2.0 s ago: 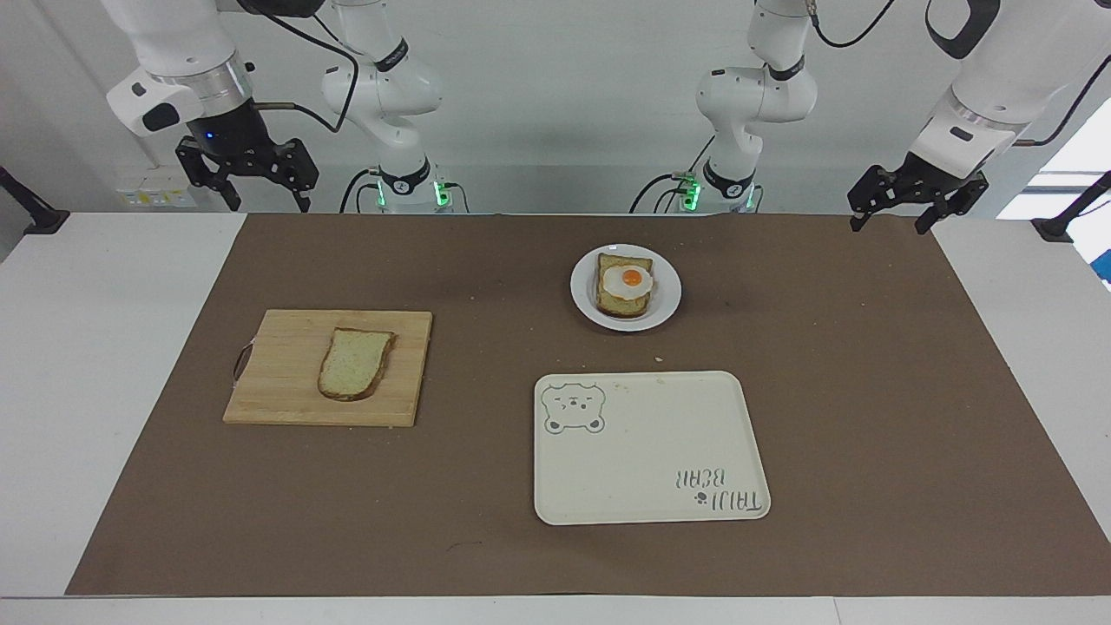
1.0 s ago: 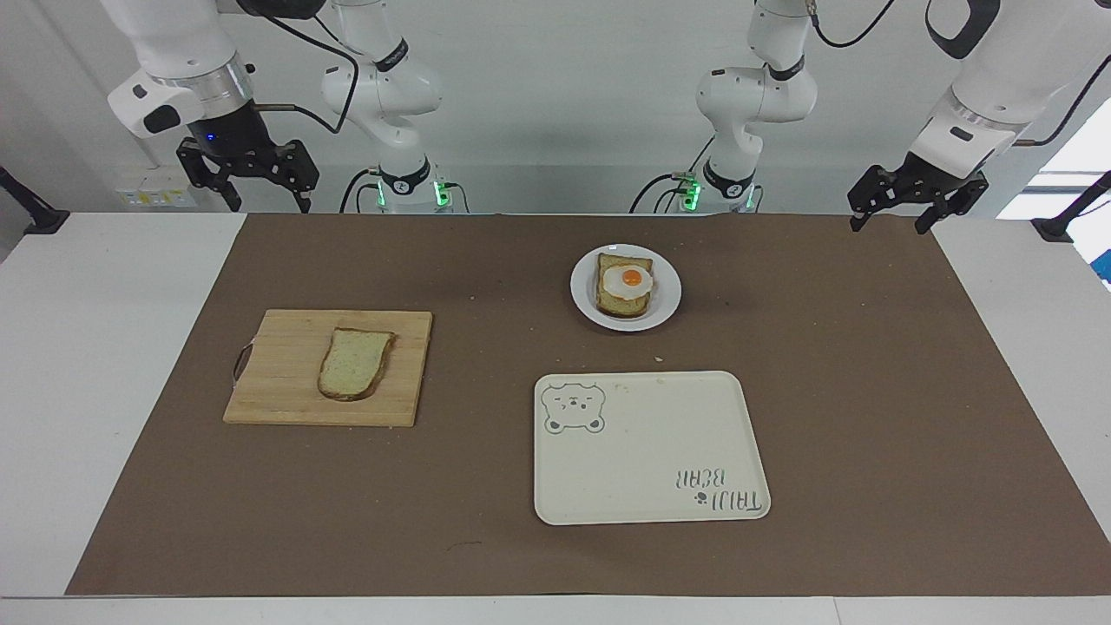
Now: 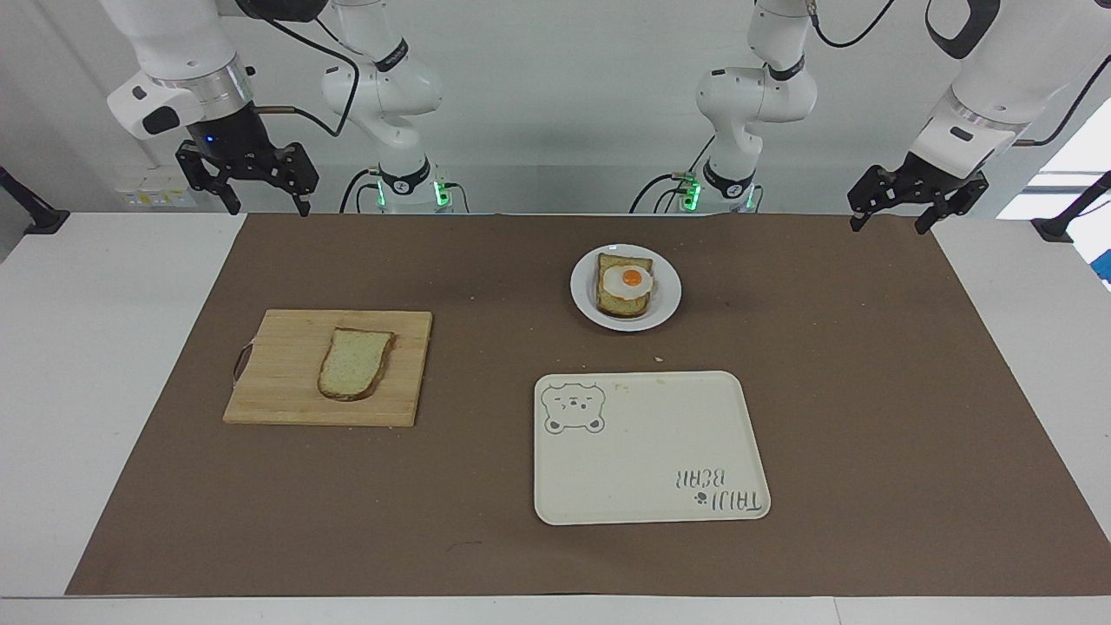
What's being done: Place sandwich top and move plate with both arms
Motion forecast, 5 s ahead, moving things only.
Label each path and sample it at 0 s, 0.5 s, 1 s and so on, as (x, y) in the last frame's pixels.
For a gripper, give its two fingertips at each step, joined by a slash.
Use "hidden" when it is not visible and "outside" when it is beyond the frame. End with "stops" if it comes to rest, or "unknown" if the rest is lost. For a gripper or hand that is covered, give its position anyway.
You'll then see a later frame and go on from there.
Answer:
plain bread slice: (356, 363) (356, 363) (356, 363) (356, 363) (356, 363) (356, 363) (356, 363) (356, 362) (371, 349) (450, 328) (541, 303)
robot's right gripper: (238, 209)/(303, 211) (234, 227)/(298, 229) (247, 294)/(305, 292) (275, 346)/(326, 342) (292, 356)/(339, 351) (308, 363)/(346, 359) (326, 364)/(334, 363) (327, 364)/(330, 364) (330, 344)/(333, 343) (423, 328)/(426, 327) (537, 305)/(540, 304)

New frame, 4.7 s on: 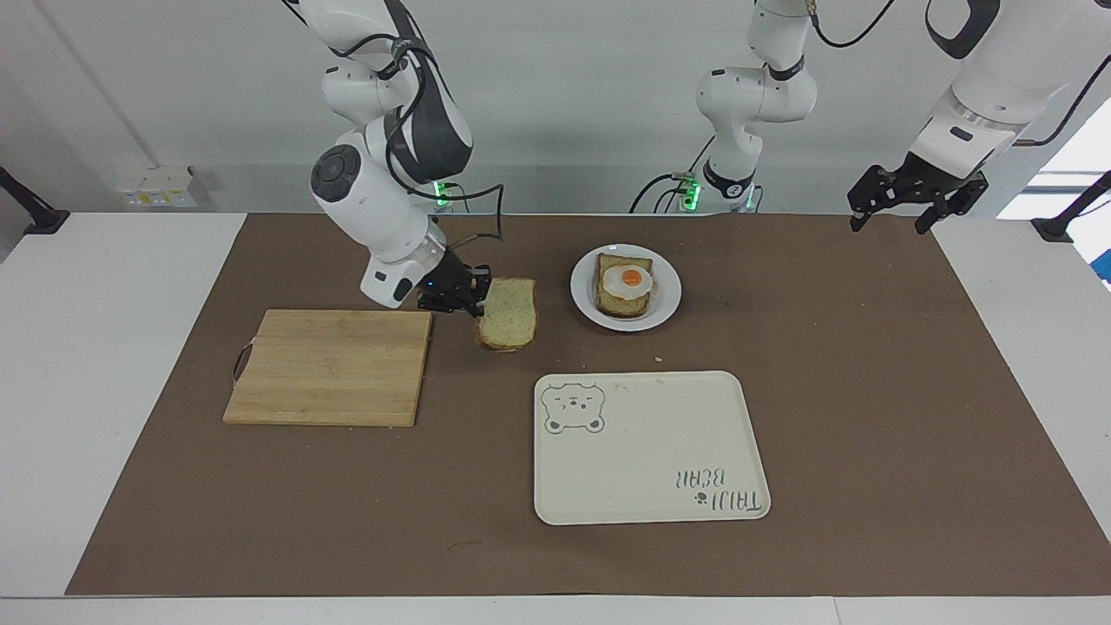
plain bread slice: (507, 312) (572, 294) (633, 276) (628, 283) (626, 283) (623, 285) (623, 285) (623, 285) (623, 281) (634, 277) (659, 308)
white round plate: (625, 286) (625, 286) (625, 286) (625, 286) (625, 286) (625, 286) (625, 286) (625, 286) (625, 286) (635, 288) (660, 321)
toast with fried egg: (625, 285) (625, 285) (625, 285) (625, 285) (625, 285) (625, 285) (625, 285) (625, 285) (624, 284) (634, 284) (657, 315)
robot's left gripper: (858, 226)/(918, 228) (858, 226)/(918, 228) (858, 226)/(918, 228) (852, 224)/(912, 228) (822, 239)/(877, 247) (755, 277)/(795, 293) (710, 283)/(739, 307) (676, 285)/(697, 304) (653, 291)/(656, 294) (664, 296)/(666, 298) (693, 324)/(694, 325)
robot's right gripper: (479, 313)/(482, 312) (588, 293)/(590, 292) (610, 276)/(612, 275) (601, 292)/(607, 290) (564, 308)/(604, 297) (454, 332)/(505, 326) (415, 311)/(470, 307) (365, 265)/(424, 264) (302, 248)/(360, 253) (240, 229)/(298, 232) (233, 214)/(295, 218)

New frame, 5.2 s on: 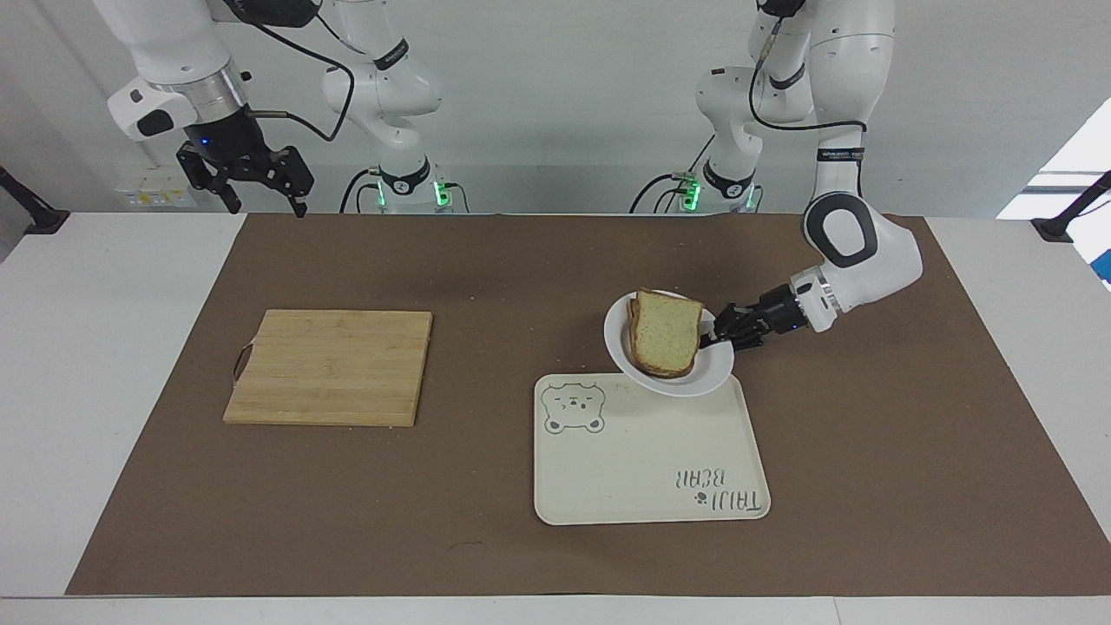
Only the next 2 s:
plain bread slice: (667, 332) (677, 410) (664, 427) (658, 436) (658, 436)
white round plate: (668, 344) (682, 419) (671, 436) (665, 444) (665, 444)
toast with fried egg: (665, 339) (677, 414) (664, 431) (658, 439) (658, 439)
robot's left gripper: (700, 348)/(702, 349) (715, 412)/(717, 413) (699, 432)/(704, 434) (728, 418)/(757, 427) (798, 371)/(846, 372)

